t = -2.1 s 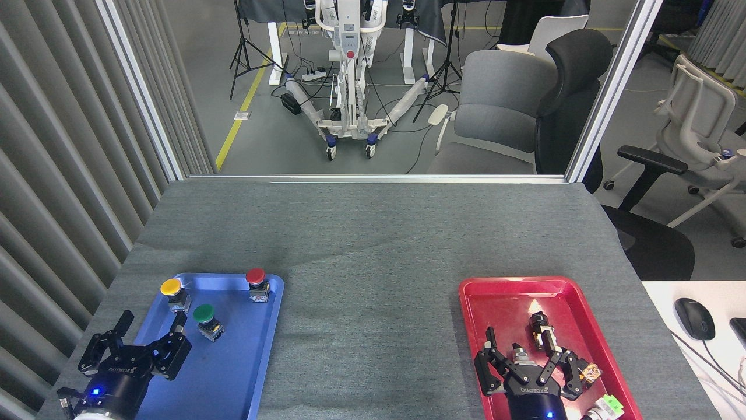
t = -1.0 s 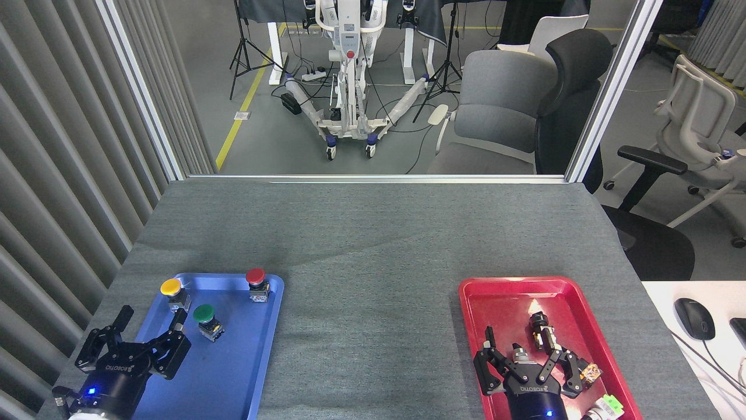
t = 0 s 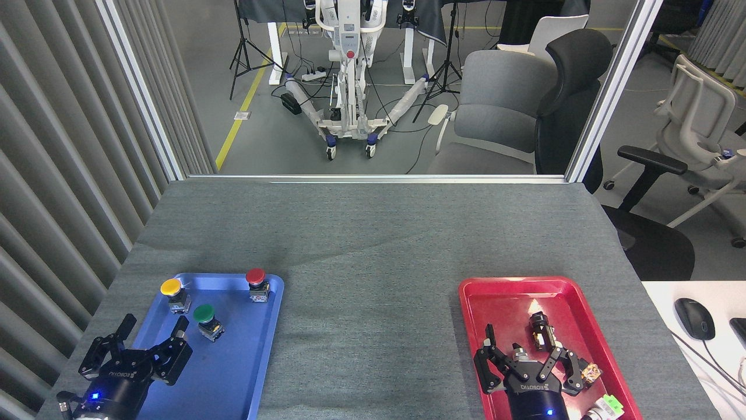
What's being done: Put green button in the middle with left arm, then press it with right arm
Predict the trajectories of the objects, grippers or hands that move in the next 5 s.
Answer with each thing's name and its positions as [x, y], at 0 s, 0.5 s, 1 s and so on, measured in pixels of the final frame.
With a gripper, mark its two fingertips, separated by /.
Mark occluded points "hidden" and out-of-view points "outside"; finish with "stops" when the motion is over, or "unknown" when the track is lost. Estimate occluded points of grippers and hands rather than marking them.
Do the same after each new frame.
green push button: [207, 322] [207, 322] [207, 322] [207, 322] [207, 322] [207, 322] [210, 322] [236, 314] [330, 287] [387, 318] [386, 330]
robot's left gripper: [133, 312]/[181, 313] [131, 315]/[179, 315] [131, 315]/[178, 315] [130, 330]/[177, 328] [172, 334]/[214, 336] [198, 324]/[239, 327] [212, 312]/[228, 312] [226, 308]/[226, 308] [342, 273]/[342, 273] [393, 314]/[393, 314] [370, 312]/[403, 339]
robot's right gripper: [543, 328]/[491, 328] [544, 329]/[492, 329] [538, 327]/[486, 326] [534, 322]/[482, 321] [537, 324]/[484, 323] [538, 332]/[485, 332] [539, 332]/[486, 332] [539, 331]/[486, 331] [540, 328]/[487, 329] [545, 314]/[490, 313] [533, 307]/[479, 309]

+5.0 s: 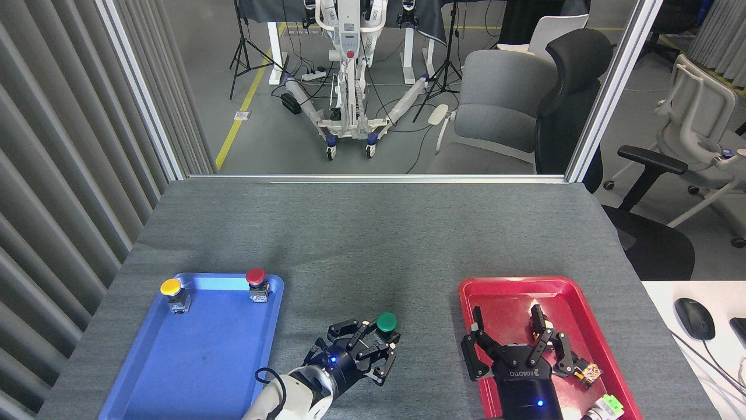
robot's left gripper: [370, 312]/[403, 339] [323, 297]/[359, 316] [146, 325]/[195, 323] [142, 309]/[194, 308] [148, 307]/[200, 306] [135, 315]/[188, 313] [132, 330]/[185, 329] [132, 337]/[185, 335] stops
robot's right gripper: [533, 307]/[479, 309] [535, 305]/[481, 307] [541, 300]/[488, 301] [540, 300]/[487, 302] [520, 296]/[470, 300] [449, 298]/[440, 299] [391, 295]/[390, 295] [384, 315]/[383, 315] [386, 318]/[384, 319] [388, 322]/[384, 323] [408, 291]/[366, 300]

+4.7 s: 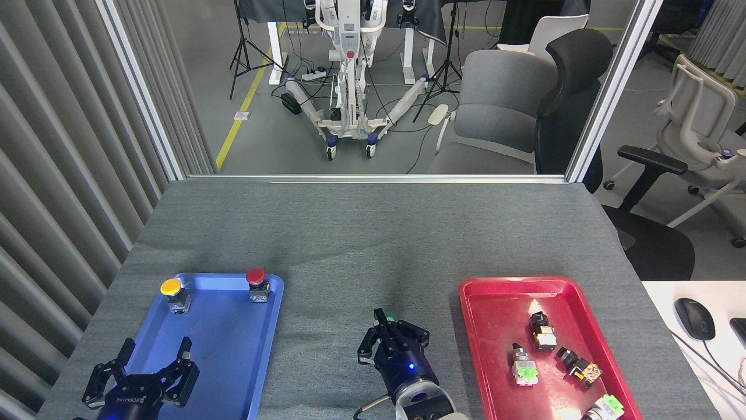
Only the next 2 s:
robot's right gripper: [383, 312]/[375, 314] [448, 293]/[400, 296] [529, 334]/[478, 330] [537, 347]/[485, 343] unknown

